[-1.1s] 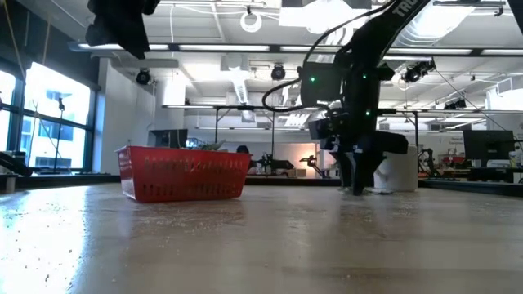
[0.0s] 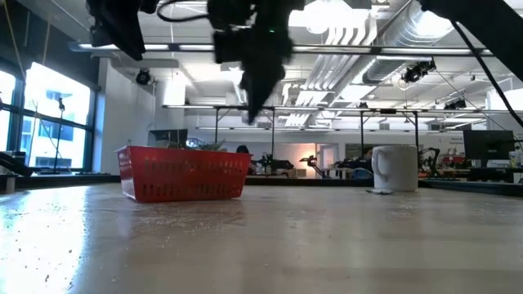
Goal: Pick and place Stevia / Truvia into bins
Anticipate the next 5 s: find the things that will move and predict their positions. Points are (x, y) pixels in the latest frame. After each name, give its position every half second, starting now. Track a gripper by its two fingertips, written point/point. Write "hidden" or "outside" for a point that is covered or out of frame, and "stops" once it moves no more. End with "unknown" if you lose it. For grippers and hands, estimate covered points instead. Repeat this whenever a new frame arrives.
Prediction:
small sweetener packet: (379, 191) (379, 191) (346, 167) (304, 137) (199, 123) (215, 149) stops
robot's left gripper: (141, 61)/(144, 53) (142, 70)/(146, 64) (153, 71)/(156, 64) (153, 72)/(157, 66) (154, 70)/(157, 63) (159, 62)/(162, 53) (160, 38)/(159, 22) (152, 38)/(148, 25) (145, 120)/(145, 112) (146, 125)/(145, 118) (145, 125)/(145, 119)
robot's right gripper: (245, 118)/(244, 123) (363, 156)/(375, 152) (369, 194)/(391, 194) (305, 154)/(306, 155) (202, 113)/(204, 117) (262, 103)/(264, 107) (375, 84)/(379, 96) (399, 50)/(393, 64) (394, 74)/(390, 85) (391, 122)/(393, 130) (391, 122)/(393, 130)

